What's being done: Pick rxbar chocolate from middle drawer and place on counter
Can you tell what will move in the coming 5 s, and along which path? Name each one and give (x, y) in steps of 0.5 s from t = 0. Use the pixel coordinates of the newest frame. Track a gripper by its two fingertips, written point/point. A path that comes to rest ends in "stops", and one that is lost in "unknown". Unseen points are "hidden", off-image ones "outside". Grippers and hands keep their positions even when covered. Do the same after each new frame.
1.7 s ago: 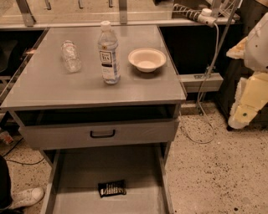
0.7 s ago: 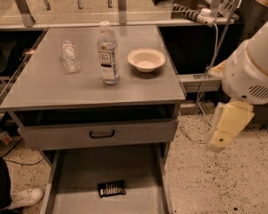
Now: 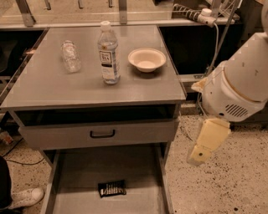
robot gripper with yellow fingers: (192, 163)/(192, 87) (178, 179)/(180, 110) (171, 187)/(174, 121) (167, 190)/(171, 126) (152, 196)/(157, 135) (138, 195)/(144, 141) (132, 197)/(139, 145) (130, 197)/(137, 148) (128, 194)/(135, 149) (126, 196)/(133, 151) (120, 199)/(127, 156)

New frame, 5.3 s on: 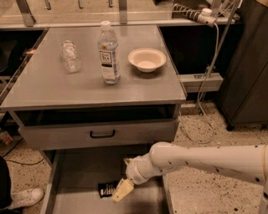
black rxbar chocolate bar: (112, 189) (112, 189) (112, 189) (112, 189) (112, 189) (112, 189) (112, 189) (112, 189) (111, 191) (111, 196) (111, 197)
robot gripper with yellow fingers: (115, 200)/(124, 160) (113, 204)/(123, 163) (111, 206)/(120, 166) (111, 205)/(118, 165) (110, 206)/(116, 165) (110, 207)/(115, 166) (110, 209)/(115, 169) (109, 208)/(115, 172) (108, 199)/(111, 180) (108, 191)/(109, 187) (108, 190)/(108, 188)

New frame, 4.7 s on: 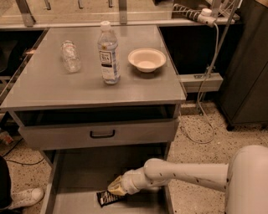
robot gripper with yellow fingers: (108, 190)/(108, 188) (108, 190)/(108, 188) (107, 187)/(107, 185) (104, 182)/(104, 180) (104, 181)/(104, 178) (104, 181)/(104, 179) (104, 190)/(107, 171) (104, 200)/(111, 161) (106, 203)/(113, 161) (106, 206)/(113, 162) (106, 208)/(113, 164)

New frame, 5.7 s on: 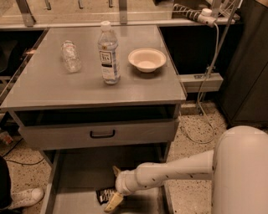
black rxbar chocolate bar: (111, 195) (111, 195) (111, 195) (111, 195) (111, 195) (111, 195) (112, 193) (114, 189) stops
robot gripper with yellow fingers: (106, 211)/(114, 167) (107, 212)/(114, 169) (106, 212)/(114, 172) (105, 212)/(114, 171) (104, 206)/(114, 171) (103, 204)/(113, 172) (104, 200)/(112, 174) (106, 194)/(111, 176) (106, 191)/(110, 177) stops

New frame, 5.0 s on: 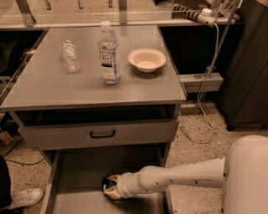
black rxbar chocolate bar: (113, 188) (116, 186) (116, 178) (115, 176) (113, 173) (109, 169) (105, 165) (102, 161) (98, 158) (94, 154) (95, 155)
robot gripper with yellow fingers: (105, 191)/(109, 178) (106, 189)/(111, 176) (106, 181)/(112, 168) (104, 180)/(111, 166) (101, 177)/(108, 162) (96, 174)/(104, 157) (93, 170)/(100, 152) (89, 167)/(97, 148) (86, 163)/(93, 144) (81, 160)/(87, 141) (80, 158)/(89, 143)

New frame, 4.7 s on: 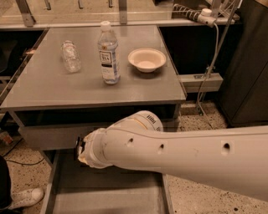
black rxbar chocolate bar: (92, 153) (93, 152) (84, 133) (75, 113) (70, 97) (68, 85) (68, 81) (66, 76) (64, 77) (63, 84) (62, 87)
robot gripper with yellow fingers: (79, 158)/(85, 140) (77, 154)/(87, 139) (67, 137)/(77, 121) (57, 117)/(68, 101) (53, 99)/(64, 84) (51, 86)/(61, 72) (52, 82)/(62, 68) (50, 77)/(60, 64) (48, 78)/(58, 65) (49, 86)/(57, 72) (49, 92)/(55, 75)

